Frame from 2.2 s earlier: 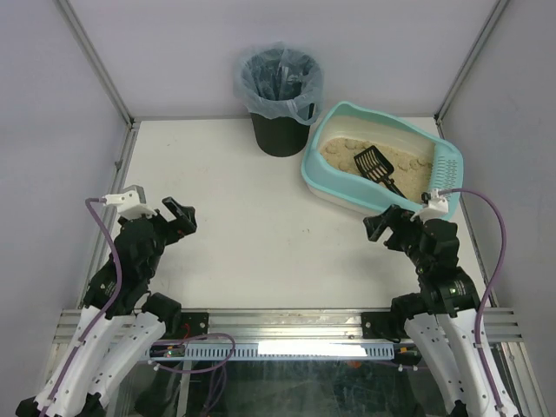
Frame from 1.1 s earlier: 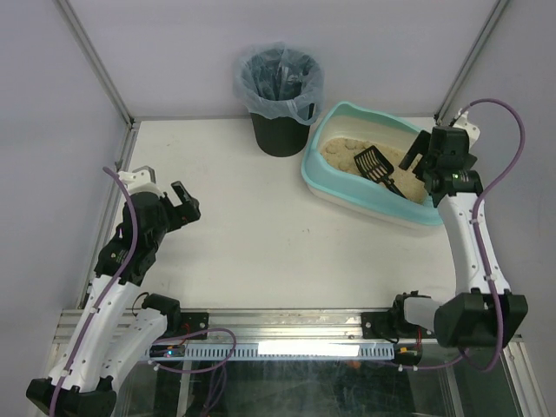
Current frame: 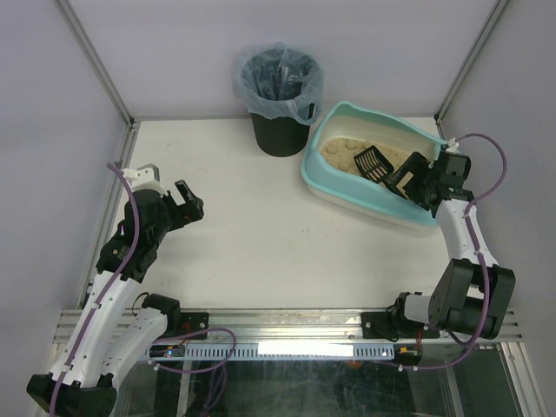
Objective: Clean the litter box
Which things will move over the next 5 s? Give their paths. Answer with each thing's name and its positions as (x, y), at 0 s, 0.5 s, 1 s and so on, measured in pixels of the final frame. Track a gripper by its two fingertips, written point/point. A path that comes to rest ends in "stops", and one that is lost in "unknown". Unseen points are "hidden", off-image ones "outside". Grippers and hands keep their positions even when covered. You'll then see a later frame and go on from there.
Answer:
teal litter box: (381, 163) (381, 163) (378, 168) (376, 173) (365, 185) (353, 196) (337, 206) (283, 216) (259, 215) stops
black slotted scoop: (379, 170) (379, 170) (376, 174) (374, 179) (363, 190) (352, 200) (336, 211) (281, 220) (261, 220) stops
robot's left gripper: (170, 210)/(200, 200) (171, 210)/(200, 199) (171, 210)/(200, 200) (171, 210)/(201, 200) (171, 210)/(201, 200) (171, 210)/(201, 200) (171, 210)/(201, 200) (157, 199)/(189, 188) (145, 202)/(178, 190) (147, 205)/(179, 192) (162, 203)/(193, 193)
robot's right gripper: (389, 179)/(410, 195) (379, 175)/(397, 191) (363, 173)/(383, 187) (346, 178)/(367, 189) (312, 202)/(332, 212) (296, 212)/(311, 217) (272, 210)/(284, 214) (217, 216)/(229, 218) (192, 233)/(214, 232) (206, 202)/(233, 198) (294, 116)/(320, 124)

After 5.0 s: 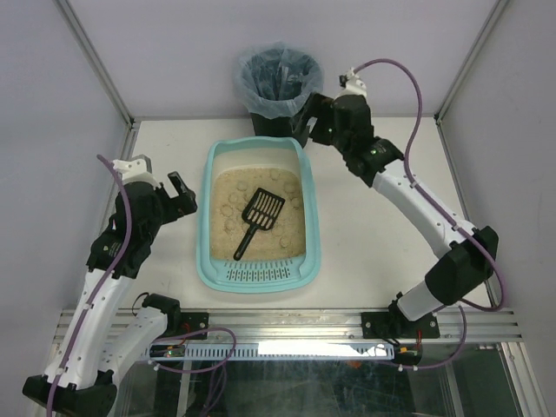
teal litter box: (258, 215) (258, 215) (258, 215) (258, 215) (258, 215) (258, 215) (260, 214) (264, 214) (276, 210) stops
black bin with blue liner: (280, 99) (279, 99) (277, 97) (290, 97) (327, 106) (344, 119) (346, 124) stops
black slotted scoop: (260, 220) (260, 220) (260, 220) (260, 220) (260, 220) (260, 220) (261, 220) (264, 219) (274, 216) stops
sandy litter clump: (248, 213) (248, 213) (248, 213) (248, 213) (248, 213) (248, 213) (249, 213) (252, 212) (263, 210) hidden hidden
robot's left gripper: (161, 203)/(192, 192) (170, 207)/(201, 199) (169, 206)/(201, 197) (170, 206)/(201, 198) (171, 206)/(202, 198) (179, 206)/(209, 199) (188, 216)/(215, 204) (205, 227)/(229, 217) (211, 228)/(239, 218) (181, 208)/(213, 200) (178, 209)/(210, 201)
robot's right gripper: (292, 120)/(318, 127) (302, 81)/(324, 90) (311, 89)/(322, 94) (331, 92)/(332, 92) (383, 89)/(383, 90) (388, 115)/(402, 123) (411, 110)/(437, 125) (399, 150)/(423, 162) (334, 178)/(358, 179) (271, 226)/(293, 222) (254, 232)/(273, 229)

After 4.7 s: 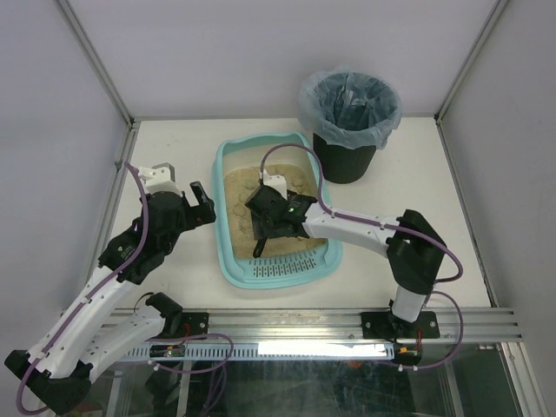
black slotted scoop: (274, 216) (272, 215) (267, 211) (274, 187) (287, 208) (293, 226) (296, 237) (295, 238) (295, 238) (297, 231) (295, 222)
robot's left gripper: (179, 209)/(212, 201) (178, 209)/(210, 201) (173, 208)/(205, 199) (156, 181)/(188, 169) (161, 153)/(192, 136) (170, 135)/(193, 116) (169, 125)/(189, 106) (164, 126)/(182, 107) (165, 121)/(183, 102) (172, 153)/(198, 140) (219, 179)/(244, 194)
robot's right gripper: (260, 231)/(282, 227) (260, 236)/(276, 233) (267, 226)/(273, 225) (276, 202)/(282, 201) (296, 218)/(302, 216) (305, 248)/(312, 246) (302, 247)/(310, 244) (300, 247)/(310, 245) (299, 245)/(311, 242) (304, 239)/(309, 238) (306, 231)/(311, 228)

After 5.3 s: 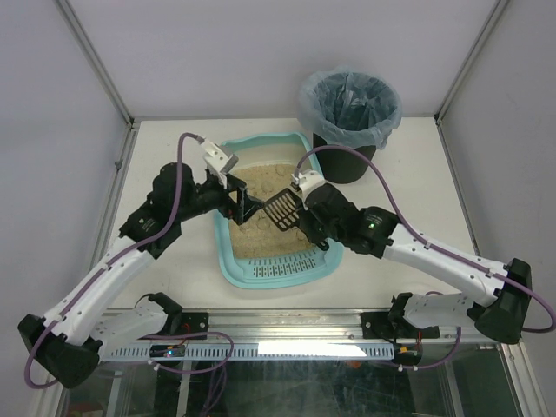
black slotted scoop: (293, 217) (287, 206) (287, 203) (285, 200) (278, 197) (273, 193) (273, 192) (274, 194) (276, 196) (278, 197) (280, 197)
robot's left gripper: (246, 183)/(265, 201) (272, 202)/(285, 220) (284, 215)/(286, 218) (284, 212)/(285, 212) (285, 204)/(286, 204) (281, 201)/(281, 201) (281, 201)/(281, 201) (281, 202)/(282, 202) stops
robot's right gripper: (303, 226)/(308, 223) (295, 215)/(299, 212) (293, 214)/(295, 213) (300, 210)/(321, 201) (322, 201)/(344, 198) (296, 190)/(316, 192) (291, 187)/(306, 190) (291, 182)/(306, 186) (296, 180)/(306, 182) (285, 188)/(298, 190) (291, 191)/(293, 192)

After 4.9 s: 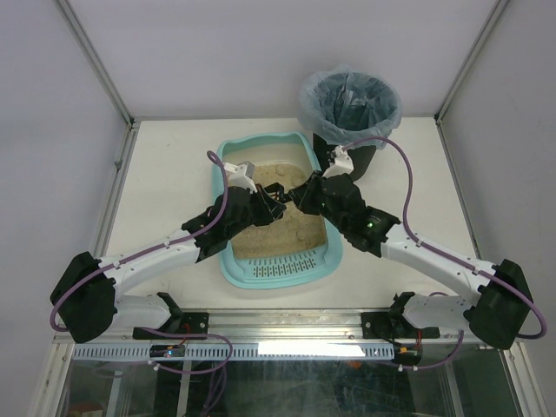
black slotted scoop: (279, 197) (283, 196) (297, 196) (303, 197) (301, 200) (300, 201) (302, 192) stops
robot's left gripper: (283, 206)/(284, 205) (277, 207)/(292, 203) (231, 197)/(248, 190) (217, 204)/(236, 201) (214, 202)/(231, 199) (212, 194)/(229, 192) (217, 196)/(231, 196) stops
robot's right gripper: (290, 192)/(293, 192) (294, 190)/(297, 190) (305, 189)/(308, 189) (304, 191)/(307, 190) (300, 193)/(303, 192) (299, 193)/(302, 193) (303, 187)/(306, 187) (305, 180)/(308, 180) (301, 179)/(304, 178) stops

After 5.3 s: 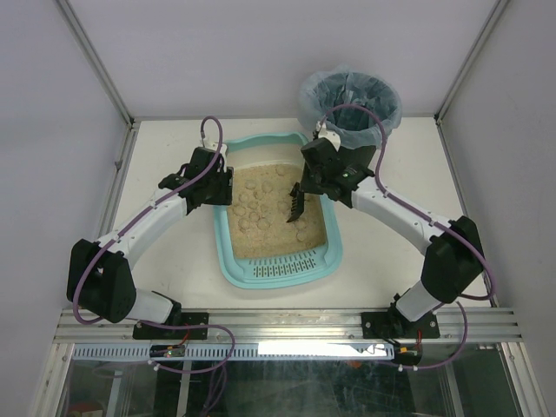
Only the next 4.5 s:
black slotted scoop: (302, 195) (284, 199) (275, 205) (275, 209) (280, 209) (292, 205) (294, 203) (297, 202) stops
sandy litter clump: (263, 210) (260, 210) (257, 210) (257, 212) (264, 212) (276, 206) (278, 203) (280, 201) stops
robot's left gripper: (219, 197)/(232, 198) (220, 197)/(231, 198) (220, 197)/(231, 198) (220, 197)/(232, 198) (220, 197)/(232, 198) (222, 196)/(233, 197) (224, 195)/(235, 196) (222, 195)/(239, 197) (219, 195)/(240, 197) (205, 179)/(235, 180)
robot's right gripper: (302, 184)/(305, 184) (284, 189)/(286, 189) (277, 195)/(279, 195) (284, 202)/(286, 202) (296, 201)/(298, 202) (313, 198)/(314, 200) (319, 197)/(320, 198) (321, 194)/(322, 196) stops

